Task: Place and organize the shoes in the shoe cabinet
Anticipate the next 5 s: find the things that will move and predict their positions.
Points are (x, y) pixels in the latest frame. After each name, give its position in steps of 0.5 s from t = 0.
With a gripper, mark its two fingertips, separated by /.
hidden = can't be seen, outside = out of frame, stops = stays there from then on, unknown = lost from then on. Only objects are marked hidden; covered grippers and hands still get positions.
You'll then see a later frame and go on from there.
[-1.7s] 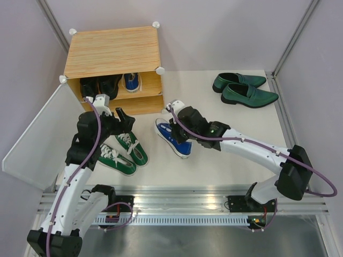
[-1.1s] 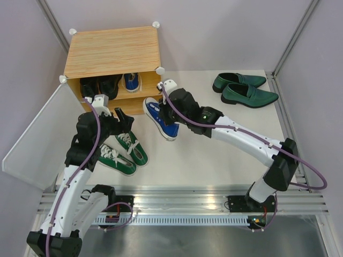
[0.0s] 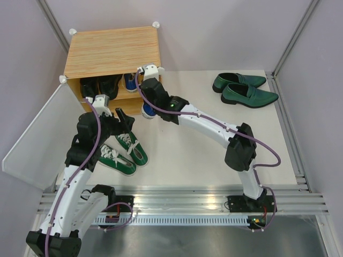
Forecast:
blue sneaker: (150, 98) (148, 98) (147, 99) (148, 96) (148, 96) (149, 96) (149, 95) (149, 94) (149, 91) (150, 87) (150, 83)
robot's left gripper: (119, 119)/(134, 118) (120, 119)/(134, 118) (120, 119)/(135, 119) (122, 119)/(136, 119) (135, 125)/(145, 124) (141, 123)/(149, 120) (145, 118)/(150, 115) (146, 117)/(150, 114) (143, 115)/(147, 112) (143, 108)/(147, 106) (145, 103)/(147, 102)
robot's right gripper: (148, 90)/(148, 90) (141, 91)/(141, 91) (138, 95)/(138, 95) (141, 88)/(141, 88) (139, 90)/(139, 90) (139, 92)/(139, 92) (141, 91)/(141, 91) (141, 90)/(145, 89) (140, 89)/(148, 85) (152, 85)/(162, 81) (173, 104)/(183, 100)

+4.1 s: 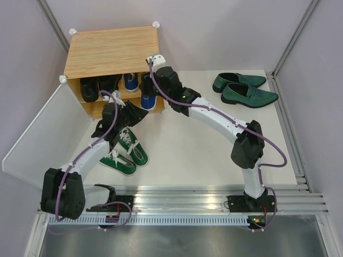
blue sneaker: (149, 90) (150, 86) (151, 82) (151, 78) (151, 78) (150, 79) (150, 79) (150, 76) (151, 74) stops
robot's left gripper: (143, 114)/(147, 111) (144, 108)/(147, 105) (146, 101)/(148, 99) (147, 95)/(149, 94) (145, 100)/(147, 99) (142, 98)/(144, 98) (149, 98)/(150, 97) (152, 94)/(152, 94) (153, 91)/(153, 91) (153, 89)/(153, 89) (153, 94)/(159, 93)
robot's right gripper: (141, 86)/(150, 82) (159, 90)/(168, 85) (176, 106)/(186, 102) (185, 116)/(195, 112) (184, 117)/(195, 113) (167, 109)/(176, 104) (157, 82)/(166, 79) (161, 82)/(161, 82) (161, 83)/(161, 83) (165, 88)/(168, 87) (165, 95)/(175, 91)

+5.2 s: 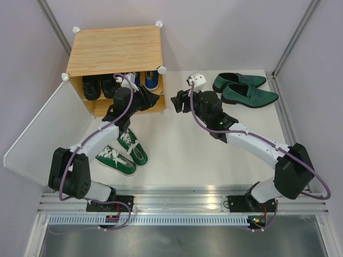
green sneaker with white laces: (131, 146) (131, 146) (131, 146) (131, 146) (131, 146) (131, 146) (131, 146) (131, 146) (135, 145) (161, 143) (164, 142)
robot's left gripper: (153, 98)/(159, 96) (120, 107)/(137, 107) (101, 128)/(121, 125) (91, 129)/(111, 124) (92, 129)/(112, 124) (93, 129)/(113, 124) (89, 130)/(109, 125) (88, 130)/(108, 124) (88, 130)/(108, 124) (93, 129)/(113, 124) (96, 129)/(116, 124)
robot's right gripper: (173, 98)/(184, 93) (193, 115)/(204, 112) (177, 157)/(185, 149) (154, 152)/(163, 143) (195, 81)/(206, 85) (205, 72)/(214, 76) (148, 144)/(155, 137) (132, 154)/(138, 144) (139, 148)/(139, 148) (191, 137)/(191, 137) (184, 138)/(196, 134)

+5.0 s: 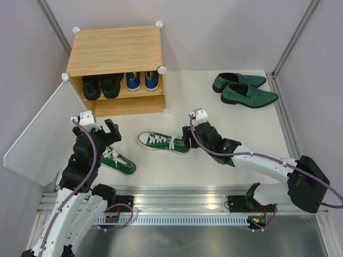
green sneaker with white laces: (164, 142) (164, 142) (176, 141) (199, 141) (204, 144) stops
green sneaker with white laces: (113, 158) (113, 158) (113, 158) (113, 158) (113, 158) (113, 158) (113, 158) (115, 154) (124, 136) (121, 132) (111, 122)
robot's left gripper: (96, 129)/(116, 124) (94, 130)/(114, 125) (94, 130)/(114, 125) (95, 130)/(115, 125) (105, 133)/(123, 126) (110, 158)/(120, 146) (110, 165)/(119, 153) (116, 155)/(117, 153) (123, 134)/(125, 133) (119, 132)/(121, 132) (110, 123)/(112, 123)
robot's right gripper: (182, 138)/(195, 133) (159, 148)/(168, 138) (173, 140)/(173, 140) (202, 139)/(207, 138) (199, 124)/(216, 123) (199, 131)/(215, 129) stops

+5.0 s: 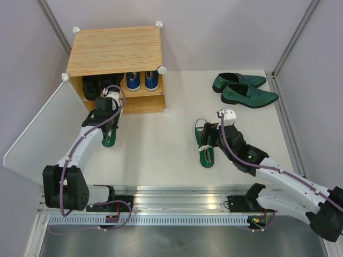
green sneaker with white laces: (111, 123) (106, 119) (101, 116) (104, 118) (104, 119) (105, 119) (105, 119) (103, 113) (102, 109) (101, 106) (100, 101)
robot's left gripper: (110, 123)/(112, 123) (102, 119)/(104, 119) (98, 114)/(102, 114) (91, 111)/(108, 111) (92, 128)/(109, 126) (98, 133)/(105, 132) (102, 132)/(102, 132) (100, 123)/(100, 123) (101, 119)/(101, 119) (99, 114)/(99, 114) (98, 109)/(98, 109)

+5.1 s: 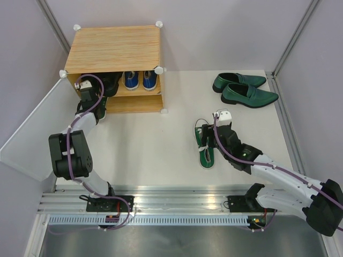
robot's left gripper: (98, 108)/(98, 108) (96, 107)/(99, 106) (91, 115)/(102, 109) (99, 122)/(101, 120) (102, 124)/(103, 123) (101, 118)/(103, 117) (100, 114)/(102, 113) (98, 104)/(100, 103) (96, 117)/(99, 114) (93, 124)/(94, 119) (96, 127)/(97, 123)

